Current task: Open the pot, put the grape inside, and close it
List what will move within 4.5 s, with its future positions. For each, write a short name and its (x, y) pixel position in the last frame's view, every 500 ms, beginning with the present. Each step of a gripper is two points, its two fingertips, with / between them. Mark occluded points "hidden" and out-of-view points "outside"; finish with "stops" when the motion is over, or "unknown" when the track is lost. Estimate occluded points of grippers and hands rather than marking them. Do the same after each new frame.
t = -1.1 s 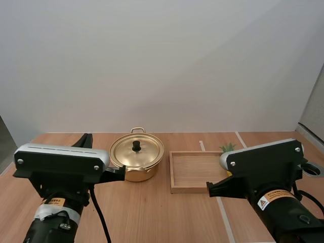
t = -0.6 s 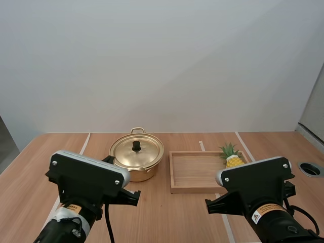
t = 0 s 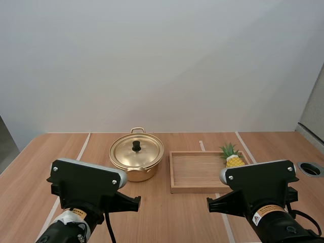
robot's left gripper: (114, 171)/(114, 171) (112, 172)/(112, 172) (106, 172)/(106, 172) (99, 173)/(99, 173) stops

